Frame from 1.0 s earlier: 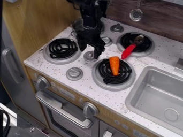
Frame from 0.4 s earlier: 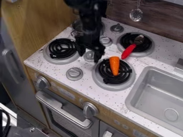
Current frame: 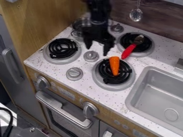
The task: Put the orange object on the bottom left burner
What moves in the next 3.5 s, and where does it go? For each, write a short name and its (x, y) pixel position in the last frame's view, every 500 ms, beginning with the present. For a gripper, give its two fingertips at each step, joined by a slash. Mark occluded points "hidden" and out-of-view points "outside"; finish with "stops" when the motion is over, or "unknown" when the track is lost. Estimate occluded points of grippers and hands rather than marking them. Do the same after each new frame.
orange toy carrot: (115, 65) (115, 65) (115, 65) (113, 63) (104, 55) (74, 48) (62, 44) (62, 44)
black robot gripper: (88, 49)/(105, 56) (97, 59)/(114, 64) (105, 69)/(122, 72) (107, 67)/(119, 70) (97, 57)/(108, 61) (69, 52)/(79, 54) (56, 48)/(67, 49) (54, 49)/(69, 51)

